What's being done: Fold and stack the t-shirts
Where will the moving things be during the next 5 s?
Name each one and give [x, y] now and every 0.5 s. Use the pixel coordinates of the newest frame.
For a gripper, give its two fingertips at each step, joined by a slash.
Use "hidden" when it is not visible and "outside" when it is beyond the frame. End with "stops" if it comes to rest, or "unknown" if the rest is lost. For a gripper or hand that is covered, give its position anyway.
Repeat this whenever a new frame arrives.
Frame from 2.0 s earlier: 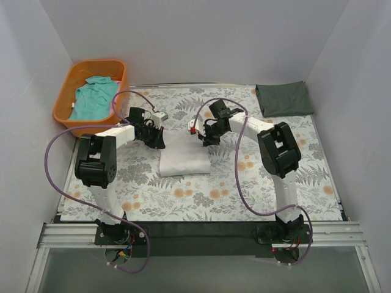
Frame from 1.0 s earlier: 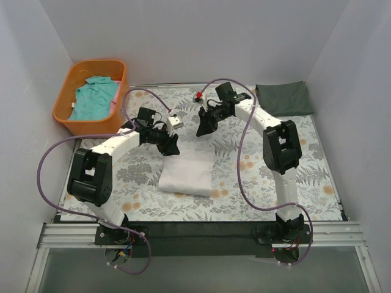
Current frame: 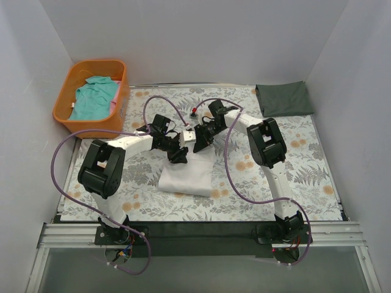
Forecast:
folded white t-shirt: [188, 171] [188, 171] [188, 170] [188, 168] [188, 168] [188, 166] [187, 163] [187, 161] [187, 159] stops
robot's left gripper: [187, 155]/[188, 162] [189, 158]/[189, 159] [190, 148]/[190, 149] [190, 150]/[190, 152] [190, 150]/[190, 151] [190, 144]/[190, 145] [190, 138]/[190, 140] [191, 141]/[191, 143] [186, 128]/[192, 135] [179, 163]/[182, 162] [177, 171]/[180, 168]
robot's right gripper: [193, 152]/[194, 152] [193, 153]/[194, 152] [193, 154]/[194, 153] [196, 142]/[197, 141] [196, 148]/[196, 148] [195, 154]/[196, 153] [195, 151]/[196, 151] [206, 136]/[208, 134] [212, 128]/[215, 126] [190, 166]/[192, 164] [206, 170]/[208, 171]

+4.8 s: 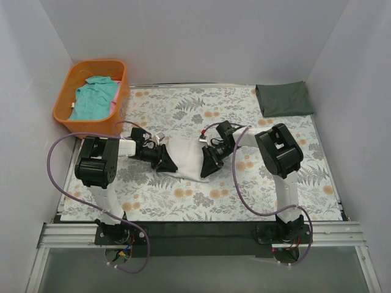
folded white t-shirt: [187, 158] [193, 154] [193, 154] [193, 153] [194, 153] [195, 148] stops
robot's left gripper: [175, 171]/[178, 168] [181, 156]/[183, 154] [179, 143]/[182, 141] [174, 143]/[177, 141] [174, 143]/[176, 140] [173, 145]/[176, 142] [173, 143]/[176, 141] [190, 137]/[197, 143] [214, 150]/[218, 158] [219, 155]/[222, 160] [221, 159]/[221, 161]
robot's right gripper: [201, 176]/[204, 176] [210, 157]/[211, 156] [195, 139]/[197, 138] [204, 135]/[206, 134] [188, 158]/[189, 158] [191, 157]/[192, 157] [195, 167]/[197, 167] [207, 143]/[214, 137] [240, 139]/[254, 140] [237, 141]/[247, 146] [234, 143]/[243, 150]

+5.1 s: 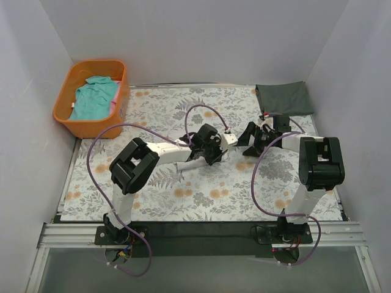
folded white t-shirt: [195, 148] [197, 148] [197, 148] [200, 144] [217, 125] [243, 104] [255, 98] [267, 91] [274, 91] [276, 94] [279, 98]
robot's left gripper: [220, 159]/[221, 161] [222, 153]/[222, 154] [222, 152]/[223, 153] [220, 150]/[222, 152] [198, 131]/[205, 137] [187, 137]/[199, 147] [184, 138]/[197, 150] [184, 139]/[197, 150] [183, 141]/[197, 153] stops
robot's right gripper: [233, 145]/[242, 152] [218, 143]/[227, 153] [208, 139]/[214, 147] [210, 142]/[210, 143] [225, 121]/[225, 121] [252, 97]/[252, 97] [269, 86]/[269, 85] [276, 82]/[276, 82] [282, 87]/[283, 87] [287, 96]/[287, 96] [290, 99]/[298, 96]

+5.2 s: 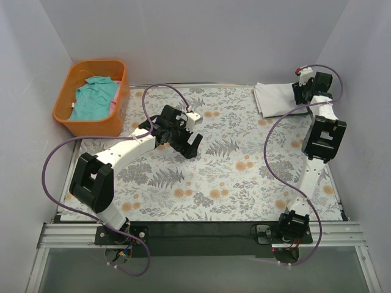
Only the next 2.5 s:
robot's left gripper: [183, 144]/[196, 155] [180, 142]/[194, 152] [179, 142]/[193, 151] [172, 137]/[189, 144] [160, 129]/[178, 133] [144, 158]/[164, 162]
robot's right gripper: [297, 98]/[305, 95] [308, 84]/[312, 83] [298, 90]/[299, 90] [296, 103]/[303, 102] [293, 96]/[314, 89] [263, 164]/[279, 155]

